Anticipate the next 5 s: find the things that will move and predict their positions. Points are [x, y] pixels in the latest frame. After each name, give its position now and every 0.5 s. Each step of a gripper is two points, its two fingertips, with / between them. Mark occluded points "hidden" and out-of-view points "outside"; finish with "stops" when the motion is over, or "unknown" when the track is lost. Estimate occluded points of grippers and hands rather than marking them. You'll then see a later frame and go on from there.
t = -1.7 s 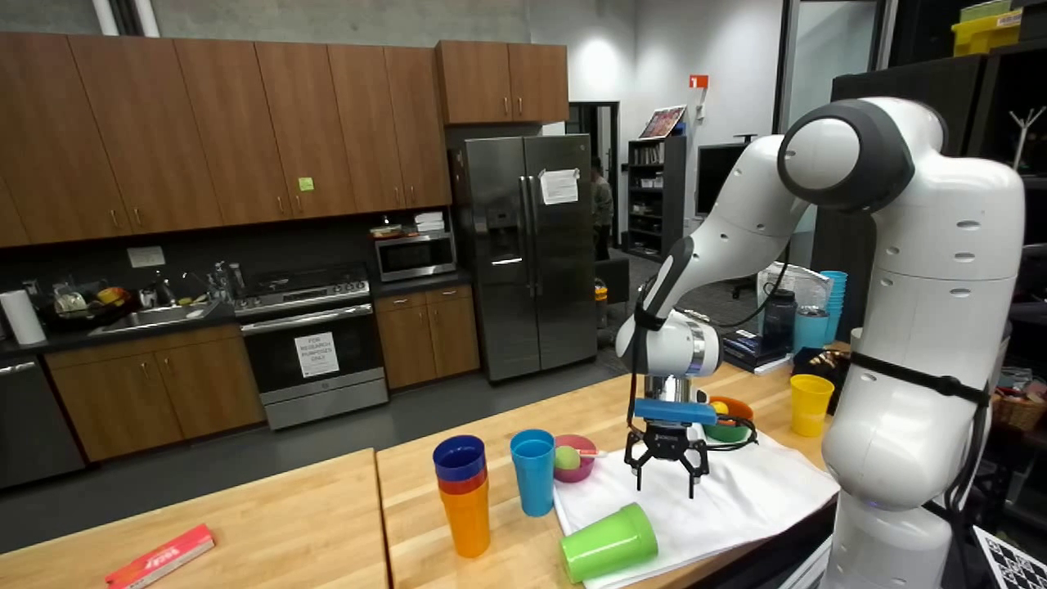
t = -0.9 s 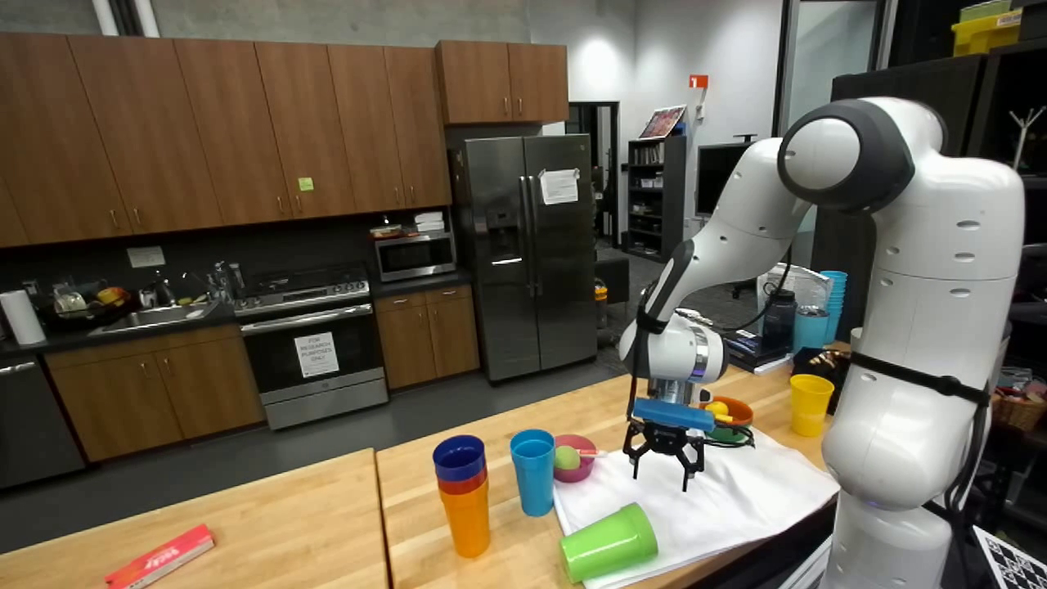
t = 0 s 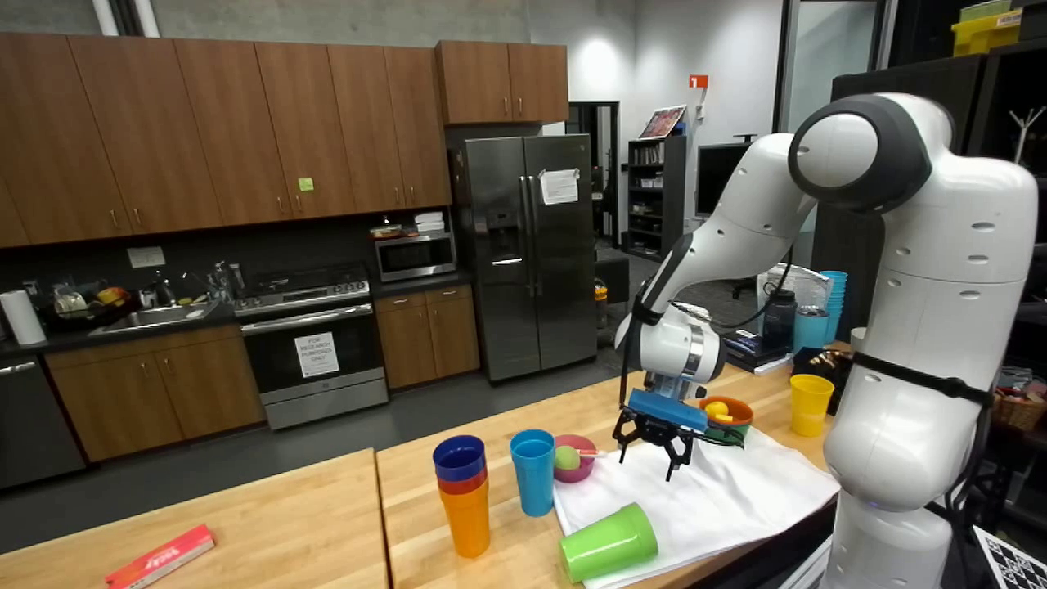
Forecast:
green plastic cup: [610, 545] [610, 545] [610, 545] [610, 545] [610, 545] [608, 545] [604, 547] [601, 549] [597, 550] [593, 553] [587, 555]
gripper: [664, 480]/[622, 464] [658, 484]/[614, 469] [652, 493]/[607, 480] [648, 498]/[603, 486] [642, 500]/[596, 488] [631, 503]/[585, 493] [626, 509]/[579, 502] [624, 512]/[577, 506] [619, 515]/[572, 510] [613, 516]/[566, 512] [608, 521]/[561, 517]

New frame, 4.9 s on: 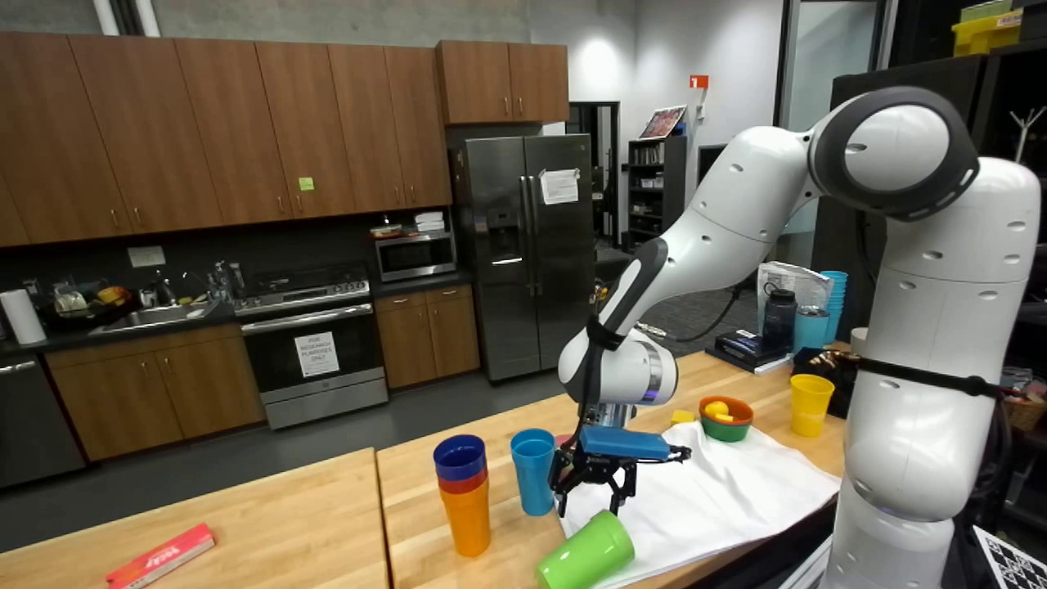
green plastic cup: [589, 555] [582, 557] [575, 560] [604, 551] [656, 534] [707, 516] [764, 472] [795, 442] [794, 442] [794, 442] [748, 418]
gripper: [609, 520]/[562, 516] [601, 523]/[554, 520] [584, 533]/[554, 531] [576, 535]/[566, 535] [599, 534]/[594, 534] [665, 511]/[661, 512] [739, 464]/[736, 466] [765, 441]/[763, 444] [766, 442]/[763, 444] [766, 442]/[763, 444] [722, 415]/[719, 416]

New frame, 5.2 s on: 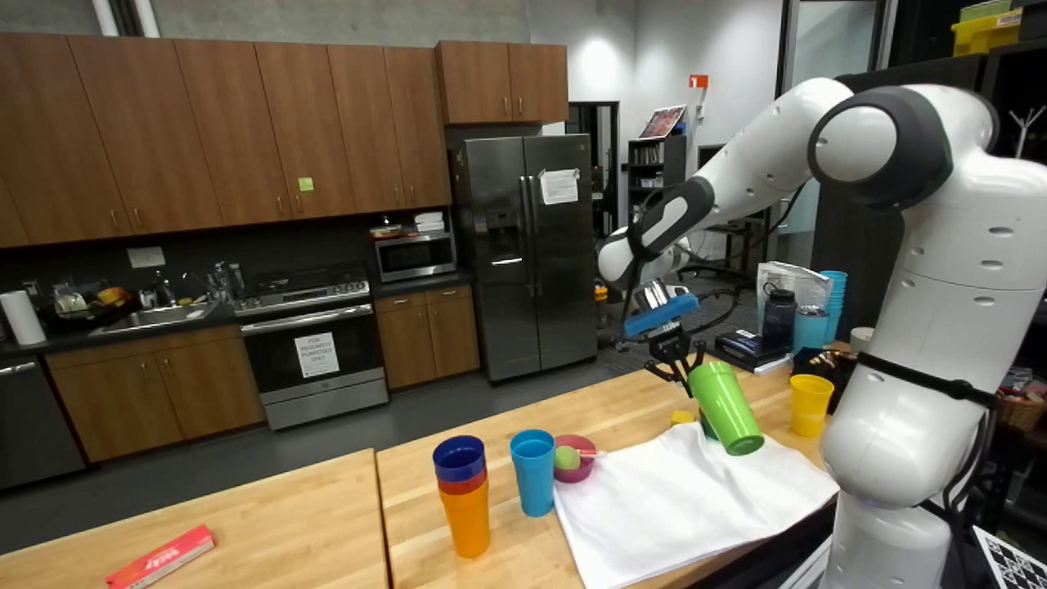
green plastic cup: [725, 406] [692, 397] [677, 393] [663, 395] [647, 396] [639, 394] [632, 392] [641, 387] [649, 390] stops
gripper: [698, 397]/[695, 398] [655, 373]/[652, 373] [655, 375]/[652, 375] [641, 374]/[638, 374] [630, 379]/[627, 379] [625, 377]/[622, 377] [619, 368]/[616, 367] [628, 360]/[625, 359] [636, 359]/[634, 359] stops

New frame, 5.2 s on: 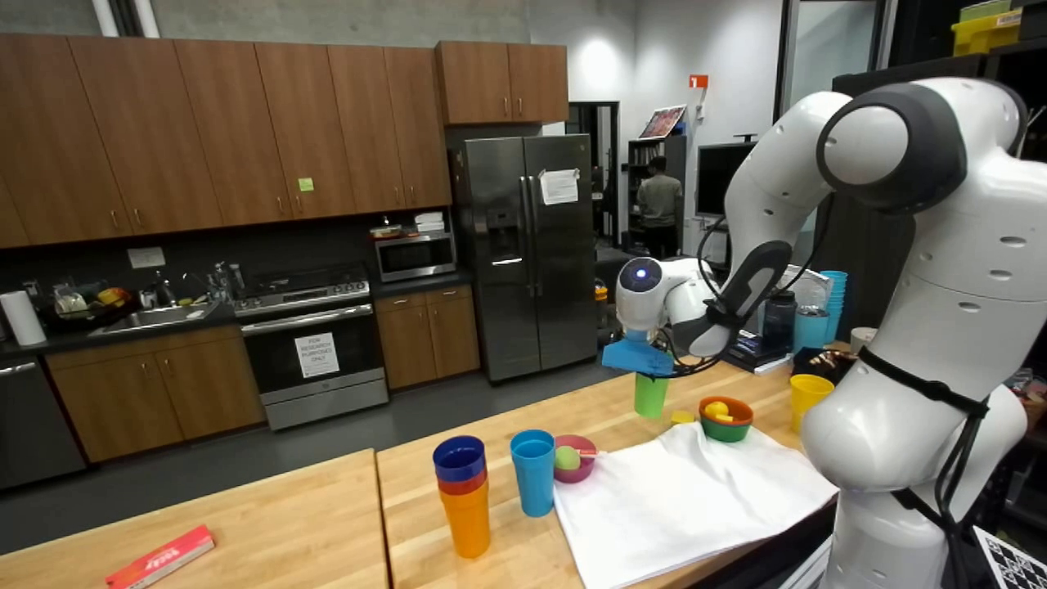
green plastic cup: [651, 384] [648, 378] [652, 397] [658, 415] [661, 423] [659, 423] [657, 420] [650, 423] [641, 429] [629, 436] [614, 434]
gripper: [637, 357]/[635, 356] [634, 351]/[632, 351] [636, 364]/[634, 363] [641, 389]/[638, 389] [642, 396]/[639, 395] [640, 394]/[637, 394] [639, 391]/[636, 391] [639, 395]/[636, 395] [621, 405]/[618, 405] [610, 410]/[608, 410] [595, 410]/[593, 411]

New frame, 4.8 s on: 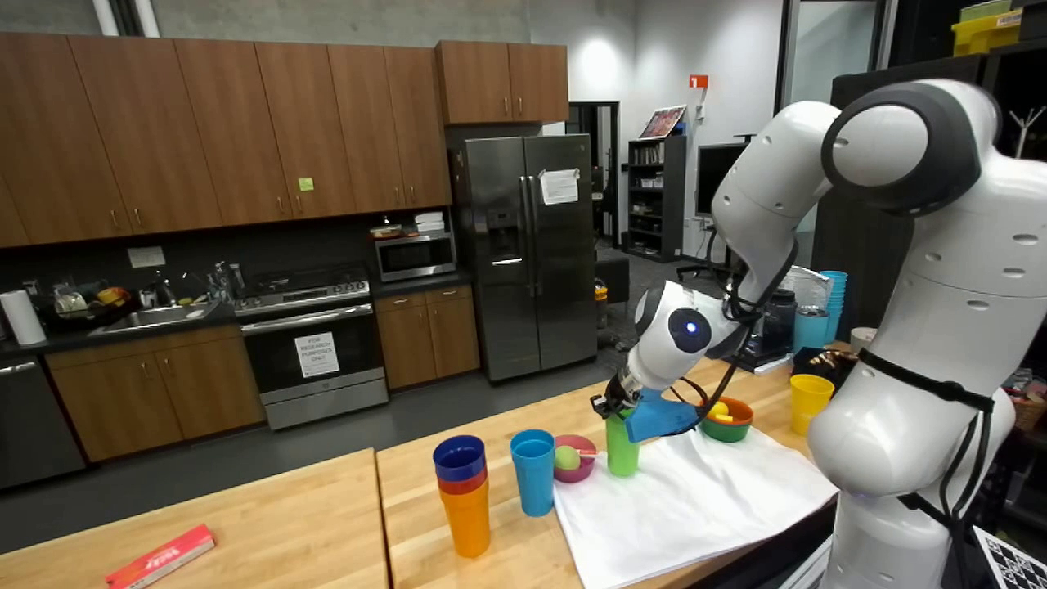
green plastic cup: [623, 440] [600, 425] [606, 425] [617, 426] [632, 427] [644, 428] [651, 423] stops
gripper: [603, 413]/[601, 414] [582, 401]/[579, 401] [585, 397]/[582, 397] [602, 400]/[599, 401] [614, 404]/[612, 405] [623, 406]/[621, 406] [629, 402]/[627, 403] stops

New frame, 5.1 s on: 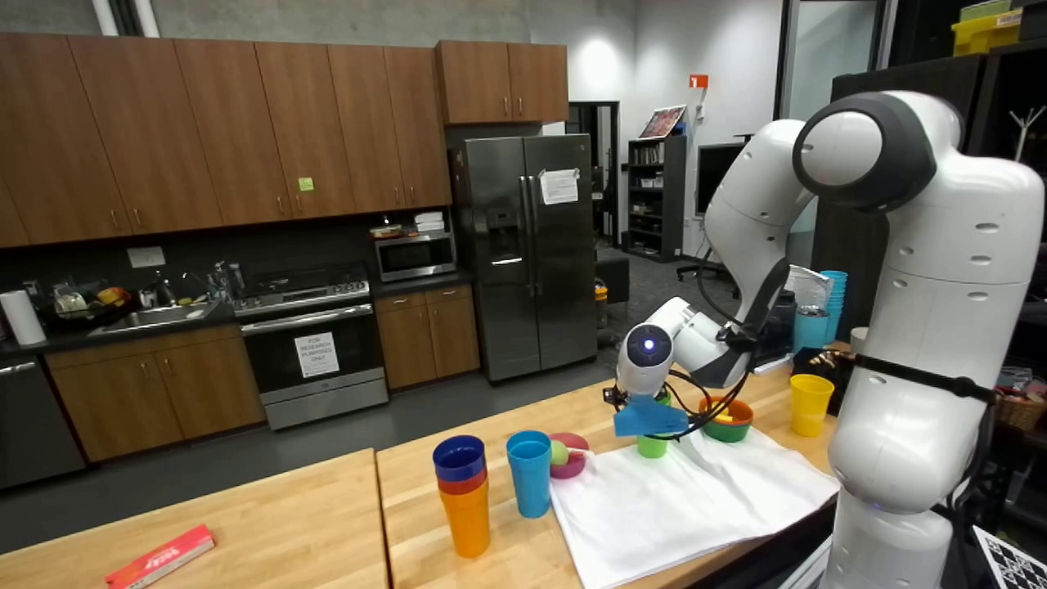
gripper: [634, 403]/[624, 404] [638, 405]/[622, 407] [648, 403]/[614, 405] [644, 378]/[605, 379] [642, 339]/[603, 333] [643, 339]/[605, 334] [650, 343]/[611, 334] [659, 342]/[624, 324] [660, 348]/[625, 331] [664, 356]/[635, 334] [661, 356]/[644, 331]

